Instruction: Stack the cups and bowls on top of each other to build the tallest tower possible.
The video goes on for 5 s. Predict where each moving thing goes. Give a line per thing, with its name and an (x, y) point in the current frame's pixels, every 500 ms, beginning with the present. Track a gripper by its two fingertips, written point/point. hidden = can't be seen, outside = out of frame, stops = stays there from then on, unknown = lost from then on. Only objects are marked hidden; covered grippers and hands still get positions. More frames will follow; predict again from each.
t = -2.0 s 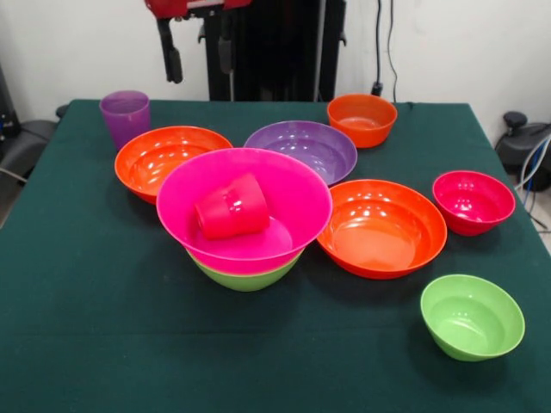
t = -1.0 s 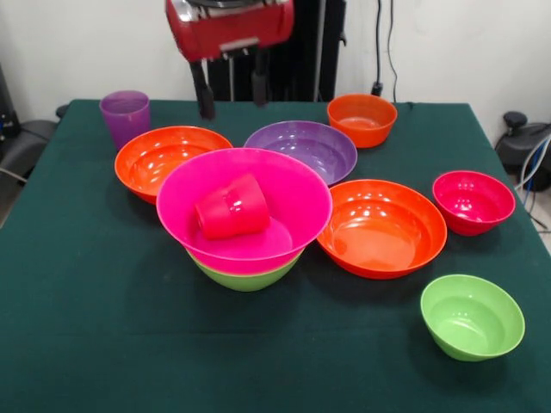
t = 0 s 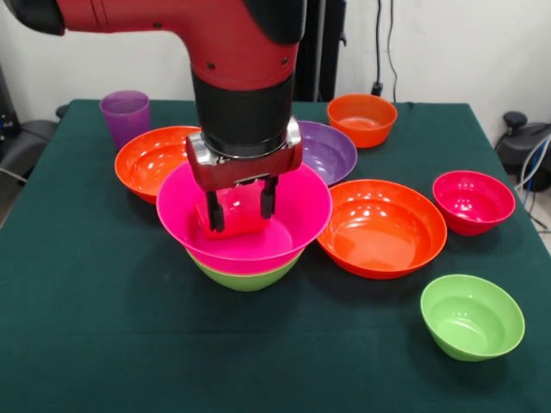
robot gripper: (217, 231)/(267, 217) (198, 229)/(247, 218) (194, 225)/(244, 214) (203, 217)/(254, 207) (202, 213)/(253, 204) (210, 218)/(259, 209) (235, 230)/(283, 219) (264, 231)/(308, 219) (272, 213)/(314, 202) (263, 196)/(305, 188) (255, 188)/(294, 181)

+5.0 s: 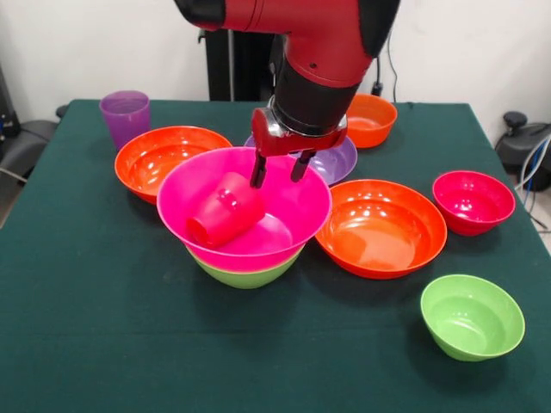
large pink bowl: (244, 208) (236, 206) (232, 206) (232, 206) (232, 206) (235, 203) (244, 195) (252, 188) stops
large green bowl: (244, 240) (237, 237) (233, 237) (233, 237) (233, 237) (237, 234) (245, 226) (252, 220) stops
red plastic cup: (226, 210) (215, 211) (210, 212) (214, 213) (225, 215) (238, 212) (251, 201) (256, 190) (268, 199) (272, 203) (272, 203)
robot gripper: (255, 188)/(294, 181) (234, 180)/(274, 176) (197, 173)/(238, 172) (177, 167)/(220, 170) (172, 185)/(216, 188) (182, 212)/(225, 213) (197, 223)/(239, 221) (206, 208)/(249, 207) (217, 187)/(260, 187) (229, 181)/(272, 181) (243, 183)/(286, 182)

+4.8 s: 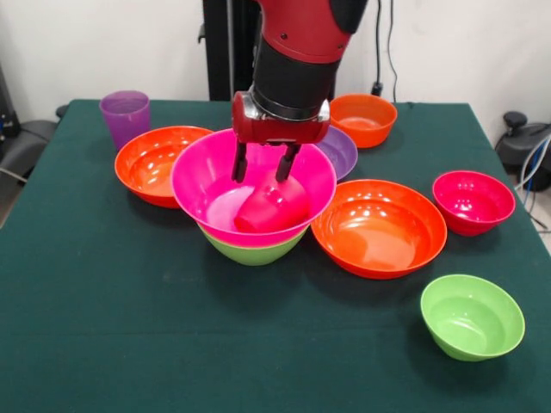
robot gripper: (238, 182)/(281, 181) (252, 184)/(294, 183) (275, 178)/(318, 176) (287, 175)/(330, 172) (300, 172)/(342, 168) (310, 172)/(351, 168) (298, 168)/(341, 165) (279, 162)/(325, 161) (258, 162)/(306, 161) (252, 163)/(300, 163) (254, 165)/(302, 165)

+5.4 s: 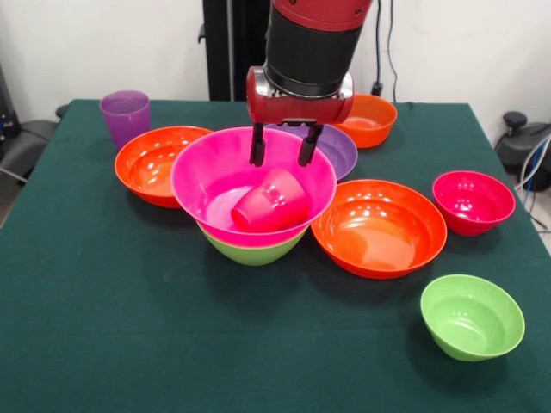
robot gripper: (257, 165)/(304, 165) (261, 180)/(306, 179) (262, 197)/(305, 194) (255, 203)/(298, 200) (252, 204)/(295, 201) (252, 203)/(296, 200) (257, 199)/(302, 197) (272, 196)/(318, 192) (291, 195)/(336, 188) (308, 193)/(351, 185) (320, 190)/(362, 181)

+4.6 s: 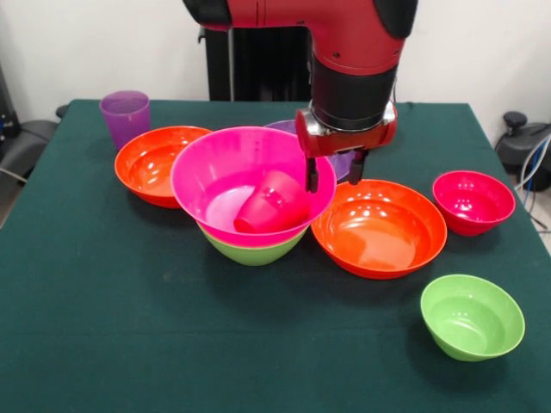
robot gripper: (312, 192)/(354, 184) (322, 190)/(365, 180) (323, 178)/(367, 167) (323, 151)/(369, 138) (328, 142)/(374, 128) (313, 154)/(357, 142) (304, 163)/(349, 151) (297, 166)/(343, 154) (284, 165)/(331, 154) (267, 167)/(314, 156) (255, 172)/(302, 162)

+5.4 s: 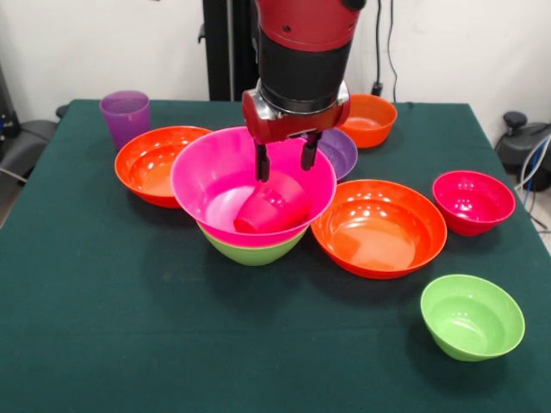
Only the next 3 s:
robot gripper: (263, 181)/(307, 169) (281, 196)/(324, 182) (294, 207)/(334, 193) (297, 208)/(337, 194) (290, 200)/(330, 187) (276, 188)/(318, 175) (239, 170)/(283, 159)

